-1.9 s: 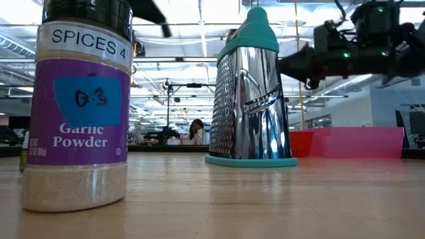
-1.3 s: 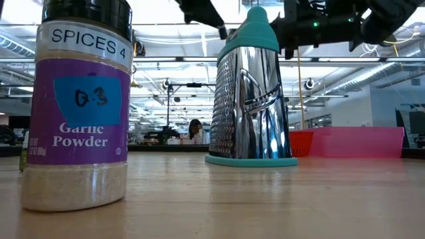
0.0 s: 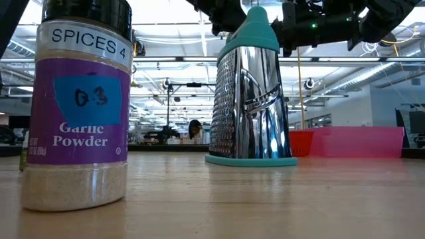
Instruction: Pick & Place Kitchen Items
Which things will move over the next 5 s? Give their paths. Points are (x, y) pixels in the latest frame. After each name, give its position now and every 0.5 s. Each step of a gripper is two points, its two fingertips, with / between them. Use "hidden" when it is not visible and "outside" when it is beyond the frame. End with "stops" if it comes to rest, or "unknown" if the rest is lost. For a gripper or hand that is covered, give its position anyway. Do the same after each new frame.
robot's left gripper: (253, 26)/(254, 24) (229, 41)/(232, 39) (188, 44)/(190, 42) (160, 55)/(161, 54) (129, 75)/(129, 75) (123, 73)/(121, 72) (107, 71)/(101, 68) (70, 53)/(52, 43) (47, 87)/(27, 81) (44, 133)/(23, 131) (46, 147)/(26, 146)
robot's right gripper: (248, 41)/(249, 42) (251, 52)/(252, 53) (266, 87)/(268, 88) (286, 110)/(287, 111) (290, 116)/(292, 117) (286, 116)/(289, 117) (285, 114)/(289, 117) (284, 114)/(288, 117) (281, 106)/(284, 110) stops

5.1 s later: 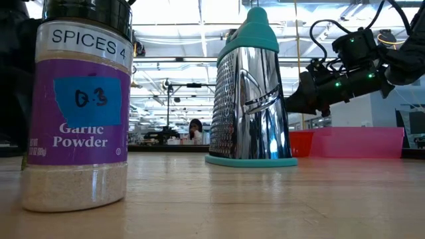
small green-labelled bottle: (29, 152) hidden hidden (163, 31) (215, 30) hidden hidden hidden hidden hidden hidden
robot's left gripper: (47, 145)/(33, 145) (54, 140)/(50, 140) (118, 59)/(117, 56) (165, 14)/(166, 12) (216, 23)/(217, 22) (247, 44)/(248, 42) (251, 49)/(252, 48) (254, 48)/(255, 46) (253, 49)/(255, 46) (246, 53)/(250, 49) (211, 45)/(217, 43)
robot's right gripper: (280, 106)/(284, 109) (280, 106)/(284, 109) (280, 104)/(283, 107) (276, 92)/(279, 96) (265, 74)/(267, 79) (254, 62)/(256, 66) (250, 55)/(252, 59) (248, 59)/(249, 60) (248, 60)/(249, 61) (249, 62)/(250, 63) (258, 87)/(259, 87)

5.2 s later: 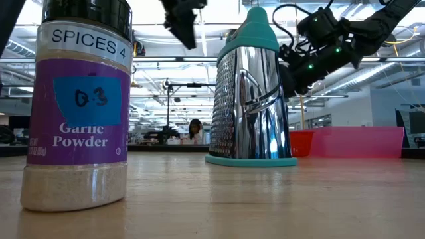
red utensil with wooden handle: hidden hidden hidden hidden hidden hidden hidden hidden hidden (129, 80) (159, 49)
robot's left gripper: (190, 45)/(194, 44) (153, 56)/(156, 54) (138, 67)/(138, 64) (132, 60)/(128, 52) (100, 52)/(83, 35) (80, 76)/(44, 62) (75, 100)/(32, 90) (67, 110)/(24, 100) (64, 107)/(56, 104) (105, 70)/(101, 68) (161, 24)/(162, 22)
robot's right gripper: (264, 99)/(265, 99) (276, 116)/(278, 115) (284, 121)/(286, 121) (282, 121)/(287, 121) (281, 120)/(287, 120) (280, 119)/(286, 119) (278, 115)/(284, 116) stops

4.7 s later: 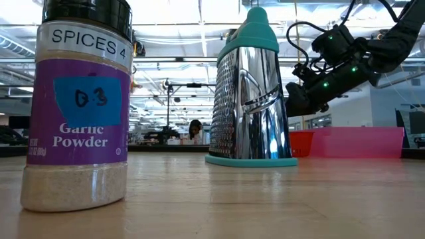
red utensil with wooden handle: (129, 80) (174, 34) hidden hidden hidden hidden hidden hidden (283, 64) (288, 64) (288, 63)
robot's left gripper: (130, 49)/(128, 47) (172, 15)/(173, 14) (210, 27)/(211, 26) (240, 51)/(241, 50) (254, 48)/(255, 46) (258, 44)/(259, 42) (252, 50)/(256, 46) (224, 61)/(228, 58) (216, 59)/(219, 57) (221, 56)/(225, 53) (221, 56)/(225, 53)
robot's right gripper: (278, 115)/(284, 116) (276, 112)/(282, 113) (268, 94)/(273, 96) (263, 80)/(268, 82) (257, 63)/(262, 65) (254, 63)/(255, 63) (256, 67)/(256, 67) (259, 75)/(259, 75) (275, 64)/(275, 65) (278, 66)/(279, 66) (278, 64)/(279, 64)

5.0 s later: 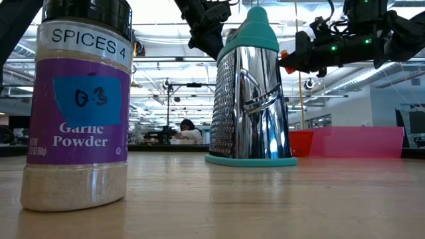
red utensil with wooden handle: (288, 62) (293, 73) (298, 84) (303, 95) hidden hidden hidden hidden hidden hidden hidden
robot's left gripper: (221, 56)/(225, 53) (221, 56)/(225, 53) (220, 57)/(223, 54) (219, 55)/(223, 51) (222, 49)/(225, 45) (216, 40)/(218, 36) (185, 48)/(187, 47) (154, 31)/(154, 24) (136, 20)/(121, 3) outside (123, 55)/(96, 40)
robot's right gripper: (278, 64)/(279, 64) (277, 63)/(278, 65) (277, 74)/(278, 74) (294, 94)/(295, 95) (291, 112)/(293, 112) (289, 123)/(291, 124) (286, 120)/(290, 122) (282, 101)/(285, 104) (280, 78)/(281, 83) (280, 83)/(281, 87) (280, 83)/(281, 88)

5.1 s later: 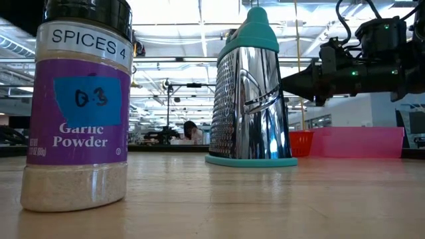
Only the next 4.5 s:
small reddish item: hidden hidden hidden hidden hidden (159, 76) (182, 43) hidden hidden hidden
robot's left gripper: (121, 65)/(94, 53) (118, 113)/(87, 108) (122, 119)/(87, 112) (128, 161)/(92, 161) (127, 155)/(120, 154) (161, 91)/(159, 89) (187, 23)/(188, 21) (223, 46)/(224, 44) (254, 61)/(255, 59) (272, 73)/(274, 71)
robot's right gripper: (280, 83)/(281, 88) (280, 83)/(281, 88) (280, 84)/(281, 88) (280, 84)/(281, 89) (280, 85)/(281, 89) (280, 84)/(282, 88) (281, 86)/(283, 90) (281, 89)/(283, 93) (282, 96)/(285, 98) (285, 107)/(289, 108)

